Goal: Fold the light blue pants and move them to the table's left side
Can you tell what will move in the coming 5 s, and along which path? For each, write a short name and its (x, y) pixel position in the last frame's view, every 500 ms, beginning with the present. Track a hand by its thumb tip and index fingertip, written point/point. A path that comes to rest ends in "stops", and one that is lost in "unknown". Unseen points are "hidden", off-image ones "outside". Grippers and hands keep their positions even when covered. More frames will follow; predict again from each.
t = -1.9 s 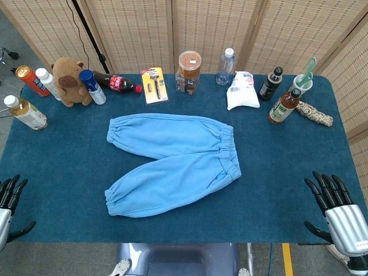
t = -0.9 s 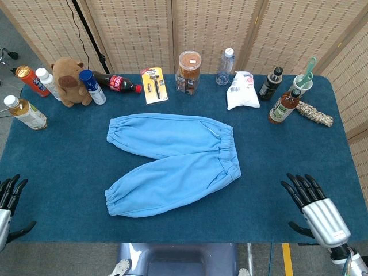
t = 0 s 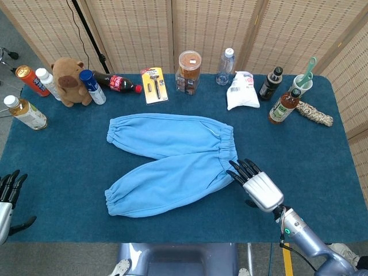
light blue pants: (174, 162) (174, 162) (174, 162) (174, 162) (174, 162) (174, 161) (174, 161) (174, 161) (175, 159) (175, 158) (174, 155)
left robot hand: (36, 217)/(27, 174) (38, 215)/(29, 173) (37, 215)/(29, 172) (46, 214)/(43, 173) (74, 214)/(85, 178) (100, 219)/(121, 188) (114, 219)/(135, 191) (120, 217)/(142, 189) (124, 208)/(143, 185) (125, 204)/(134, 194) (120, 193)/(126, 185)
right robot hand: (246, 201)/(226, 171) (239, 192)/(221, 167) (230, 188)/(219, 172) (226, 184)/(219, 172) (226, 182)/(220, 171) (228, 182)/(222, 171) (230, 181)/(224, 171) (230, 181)/(225, 171) (231, 181)/(224, 171) (230, 181)/(225, 171) (228, 177)/(225, 167)

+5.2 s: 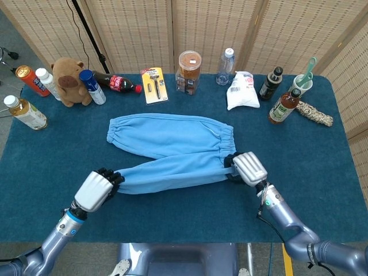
light blue pants: (173, 153) (173, 148) (173, 142) (173, 139) (172, 137) stops
left robot hand: (117, 188)/(124, 179) (115, 162)/(120, 155) (118, 142)/(123, 135) (119, 130)/(123, 123) (120, 123)/(123, 114) (119, 126)/(126, 104) (113, 138)/(119, 103) (89, 153)/(91, 113) (65, 171)/(58, 128) (56, 180)/(46, 137) (53, 181)/(42, 139)
right robot hand: (227, 175)/(225, 164) (228, 155)/(229, 145) (227, 139)/(228, 129) (224, 130)/(225, 120) (222, 125)/(223, 113) (220, 125)/(219, 102) (217, 131)/(215, 96) (225, 141)/(217, 103) (245, 157)/(229, 122) (242, 158)/(224, 128) (236, 153)/(219, 129)

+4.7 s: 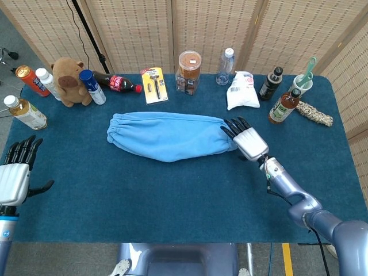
light blue pants: (171, 136) (171, 136) (171, 137) (171, 136) (170, 134) (161, 134) (156, 133) (150, 133) (148, 133) stops
left robot hand: (53, 181)/(43, 139) (52, 181)/(41, 139) (51, 181)/(40, 139) (53, 182)/(43, 140) (54, 183)/(44, 140) (52, 182)/(41, 140) (50, 181)/(39, 139) (50, 180)/(39, 138) (50, 180)/(40, 139) (54, 181)/(46, 139) (82, 177)/(87, 137)
right robot hand: (239, 156)/(221, 126) (233, 151)/(219, 130) (227, 144)/(216, 133) (225, 140)/(216, 126) (219, 135)/(210, 119) (188, 132)/(179, 118) (163, 130)/(154, 116) (144, 132)/(136, 120) (139, 132)/(127, 102) (146, 124)/(138, 85) (200, 129)/(196, 87)

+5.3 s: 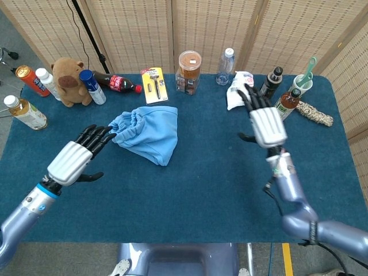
light blue pants: (147, 133) (147, 133) (147, 133) (146, 133) (145, 133) (145, 133) (145, 132) (145, 132) (135, 130) (111, 125) (74, 128)
left robot hand: (103, 174)/(116, 135) (135, 171)/(158, 137) (132, 162)/(157, 129) (124, 154)/(147, 124) (124, 152)/(144, 122) (124, 150)/(144, 121) (126, 146)/(143, 123) (129, 141)/(140, 127) (120, 136)/(131, 122) (94, 136)/(105, 115) (52, 143)/(59, 120)
right robot hand: (239, 134)/(237, 90) (288, 168)/(292, 126) (304, 187)/(313, 144) (304, 188)/(317, 145) (306, 188)/(320, 145) (307, 189)/(322, 146) (307, 189)/(322, 145) (306, 189)/(321, 145) (305, 190)/(320, 146) (302, 191)/(317, 147) (297, 196)/(309, 151)

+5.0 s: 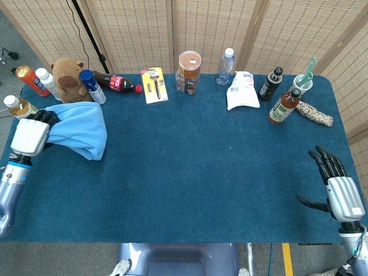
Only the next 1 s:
light blue pants: (74, 128) (64, 140) (68, 147)
left robot hand: (52, 143)/(59, 120) (44, 156)/(49, 133) (53, 167)/(50, 126)

